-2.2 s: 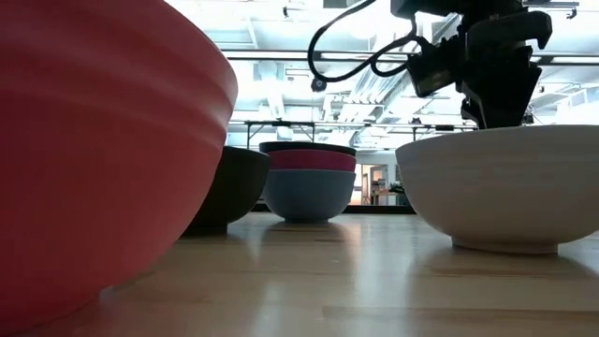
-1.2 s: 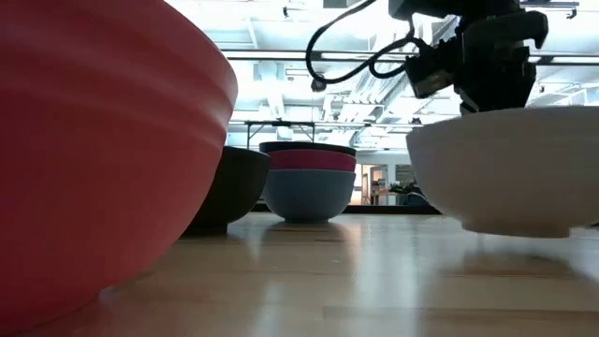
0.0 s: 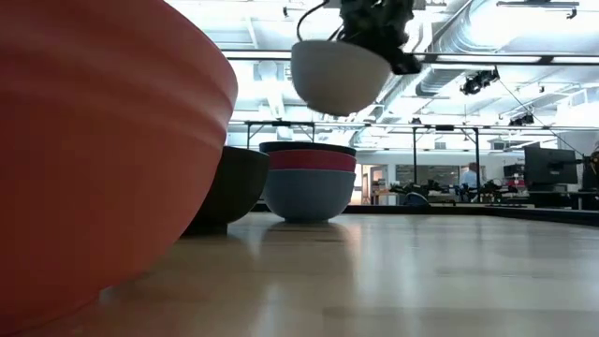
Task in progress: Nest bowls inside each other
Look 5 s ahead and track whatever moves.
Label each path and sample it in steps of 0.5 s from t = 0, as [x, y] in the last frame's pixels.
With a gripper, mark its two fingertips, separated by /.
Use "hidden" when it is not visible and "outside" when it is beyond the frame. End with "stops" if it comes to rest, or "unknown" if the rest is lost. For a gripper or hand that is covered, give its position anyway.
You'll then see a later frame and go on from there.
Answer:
white bowl: [341, 77] [318, 110] [307, 133] [307, 145] [305, 153] stops
robot's left gripper: outside outside outside outside outside outside [94, 55]/[82, 47] [95, 96]/[83, 89] [87, 123]/[72, 115] [88, 146]/[72, 138] [95, 157]/[85, 152]
robot's right gripper: [367, 88]/[367, 88] [344, 116]/[344, 116] [335, 138]/[335, 138] [333, 143]/[333, 143] [329, 152]/[331, 153] [327, 128]/[337, 135] [312, 50]/[313, 64] outside outside outside outside

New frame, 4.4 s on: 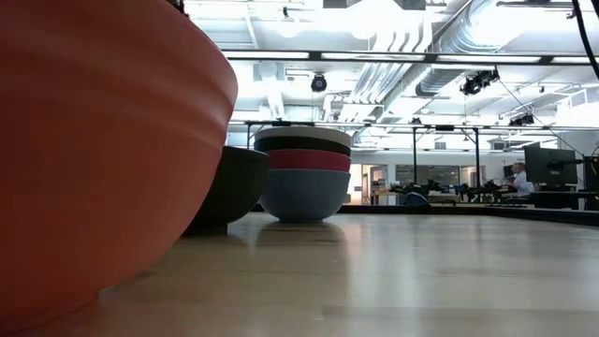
white bowl: hidden hidden hidden hidden hidden [228, 60] [253, 70] [279, 81] [300, 94] [300, 120] [295, 138]
black bowl: [195, 188] [202, 188] [210, 188] [216, 188] stops
robot's left gripper: [87, 142]/[71, 134] [93, 156]/[81, 150] [93, 156]/[92, 156] [109, 144]/[109, 144] [167, 77]/[167, 77] [239, 61]/[239, 61] [281, 78]/[281, 78] [290, 88]/[290, 88] [305, 90]/[305, 90] [306, 109]/[306, 109] [299, 134]/[299, 134]

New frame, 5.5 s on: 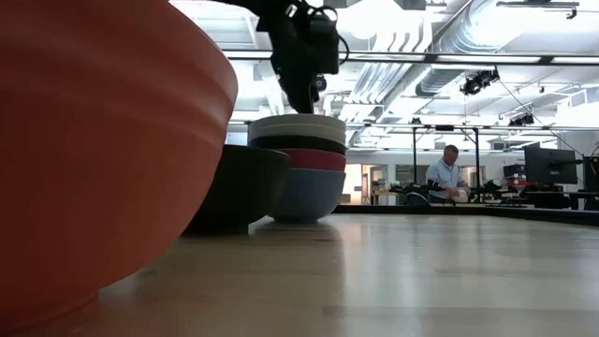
lavender bowl: hidden hidden hidden hidden hidden hidden hidden [540, 65] [458, 38] [397, 36] [357, 56]
robot's left gripper: [311, 114]/[310, 109] [305, 81]/[302, 71] [296, 33]/[291, 19] [294, 8]/outside [290, 8]/outside outside outside outside outside outside outside
robot's right gripper: outside outside outside outside outside outside outside [577, 73]/[577, 73] [481, 60]/[481, 60] [423, 53]/[423, 53] [379, 63]/[379, 63]

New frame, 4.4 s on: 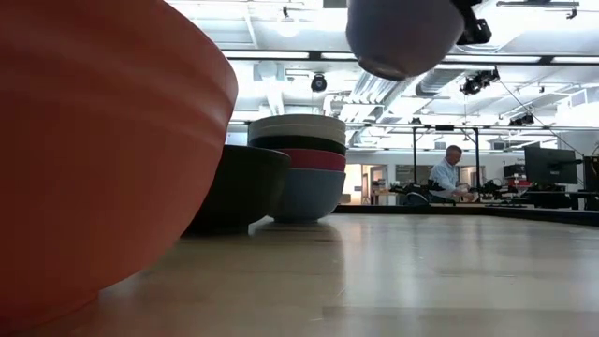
lavender bowl: [405, 32] [365, 52] [324, 73] [311, 90] [299, 103] [298, 118] [301, 121] [303, 125] [297, 129] stops
robot's left gripper: outside outside outside outside [172, 7]/outside [172, 7]/outside [173, 4]/outside [173, 1]/outside [173, 1]/outside [173, 5]/outside [176, 56]/[169, 40]
robot's right gripper: [428, 52]/[428, 52] [392, 61]/[392, 61] [349, 83]/[349, 83] [342, 104]/[342, 104] [326, 107]/[326, 107] [331, 125]/[331, 125] [333, 126]/[333, 126] [336, 134]/[336, 134] [325, 133]/[327, 134] [323, 126]/[329, 130] [306, 70]/[309, 75]

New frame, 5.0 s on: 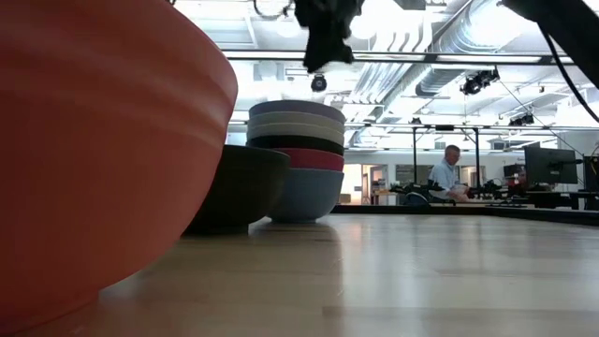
black bowl: [216, 188] [216, 188] [216, 188] [216, 188] [216, 188] [207, 168] [197, 143] [201, 99] [227, 25] [254, 50] [280, 74]
robot's left gripper: [176, 56]/[169, 40] [192, 94]/[188, 76] [194, 132]/[186, 117] [199, 155]/[201, 142] [211, 163]/[216, 151] [203, 163]/[203, 161] [188, 155]/[188, 155] [196, 90]/[196, 90] [236, 29]/[236, 29] [277, 49]/[277, 49] [296, 78]/[296, 78]
robot's right gripper: [306, 70]/[309, 75] [290, 35]/[290, 41] [282, 4]/[279, 10] outside outside/[287, 2] outside outside outside outside outside outside

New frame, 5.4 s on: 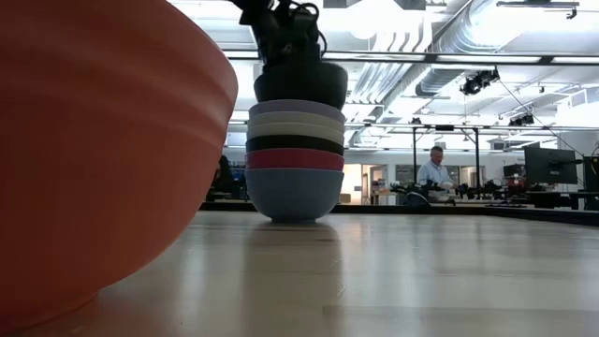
black bowl: [300, 94] [294, 104] [297, 113] stops
robot's left gripper: [295, 95]/[295, 95] [287, 101]/[287, 101] [291, 115]/[291, 115] [291, 112]/[293, 106] [275, 88]/[277, 73] outside outside [263, 2]/outside [228, 14]/outside [199, 35]/outside [177, 102]/[120, 55]

